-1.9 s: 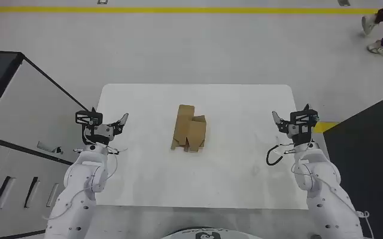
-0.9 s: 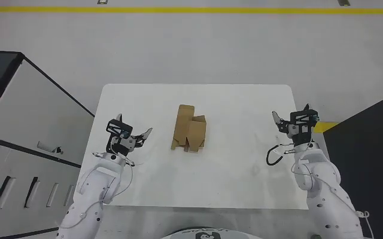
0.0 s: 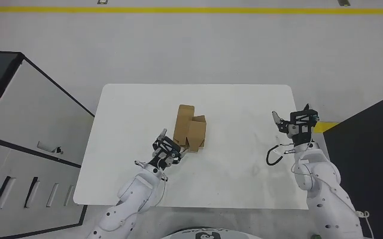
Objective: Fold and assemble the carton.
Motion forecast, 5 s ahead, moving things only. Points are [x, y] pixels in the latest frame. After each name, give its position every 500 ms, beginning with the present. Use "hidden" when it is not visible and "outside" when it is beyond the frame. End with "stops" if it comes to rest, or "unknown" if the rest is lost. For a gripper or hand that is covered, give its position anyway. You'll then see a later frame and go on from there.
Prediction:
brown cardboard carton: [189, 130] [189, 130] [189, 130] [189, 130] [189, 130] [189, 128] [189, 126] [189, 125] [197, 122] [200, 124] [208, 120]
robot's left gripper: [174, 141] [177, 142] [178, 141] [180, 142] [182, 140] [179, 138] [180, 138] [179, 136] [185, 128] [185, 129] [180, 123]

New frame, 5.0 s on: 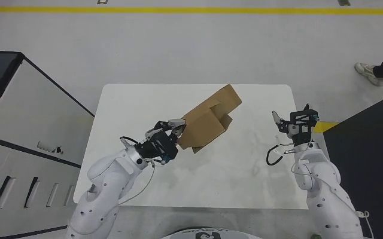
brown cardboard carton: [208, 120] [214, 120] [220, 120] [224, 114] [226, 115] [219, 125] [213, 122] [211, 121] [211, 122] [212, 124] [214, 126]
robot's left gripper: [180, 123] [182, 122] [180, 123] [186, 121] [189, 119] [189, 122] [185, 118] [185, 118] [187, 120] [185, 121] [188, 124]
robot's right gripper: [291, 112] [291, 112] [291, 112] [291, 112] [289, 109] [284, 108] [281, 106] [269, 115] [267, 110] [261, 111] [251, 109]

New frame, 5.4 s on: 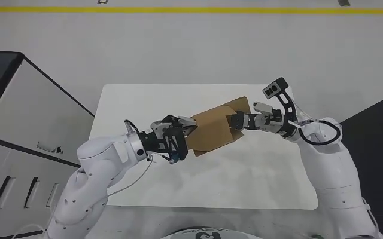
brown cardboard carton: [216, 127] [218, 129] [219, 131] [220, 132] [220, 133] [232, 124] [247, 117] [257, 111] [250, 112] [243, 114] [237, 115]
robot's left gripper: [190, 123] [191, 123] [194, 126] [195, 127] [196, 127] [186, 111] [174, 113] [164, 117] [154, 112] [143, 110] [143, 110]
robot's right gripper: [245, 114] [240, 125] [234, 134] [229, 135] [226, 137] [241, 126] [259, 118] [277, 109] [265, 112] [259, 114] [254, 114]

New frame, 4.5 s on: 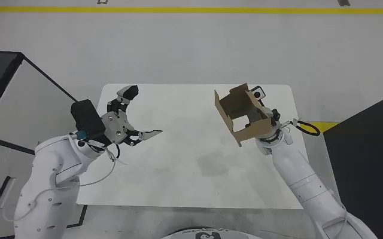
brown cardboard carton: [243, 114] [237, 115] [226, 120] [215, 125] stops
robot's left gripper: [143, 110] [143, 110] [143, 110] [143, 110] [143, 110] [143, 110] [151, 114] [170, 119] [186, 125] [200, 126] [194, 127]
robot's right gripper: [259, 114] [254, 114] [252, 112] [232, 124] [230, 123] [232, 127] stops

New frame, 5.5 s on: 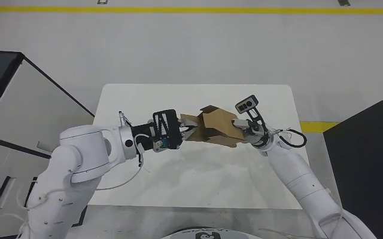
robot's left gripper: [191, 127] [197, 126] [197, 124] [197, 124] [197, 124] [197, 124] [197, 123] [202, 126] [212, 127] [199, 117] [201, 115]
robot's right gripper: [234, 126] [234, 126] [234, 126] [234, 126] [234, 126] [234, 126] [231, 127] [225, 130] [226, 131] [236, 130] [232, 137]

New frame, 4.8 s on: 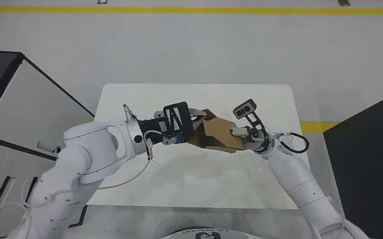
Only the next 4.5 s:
brown cardboard carton: [215, 132] [215, 137] [217, 136] [218, 135] [218, 134] [214, 136] [213, 140] [220, 130] [221, 126] [220, 126]
robot's left gripper: [200, 116] [204, 116] [201, 113] [198, 109] [200, 118] [198, 115] [201, 118] [193, 110] [198, 119] [202, 123]
robot's right gripper: [232, 135] [231, 140] [233, 138] [234, 137] [234, 135] [229, 140] [227, 144] [236, 131] [235, 127] [233, 128]

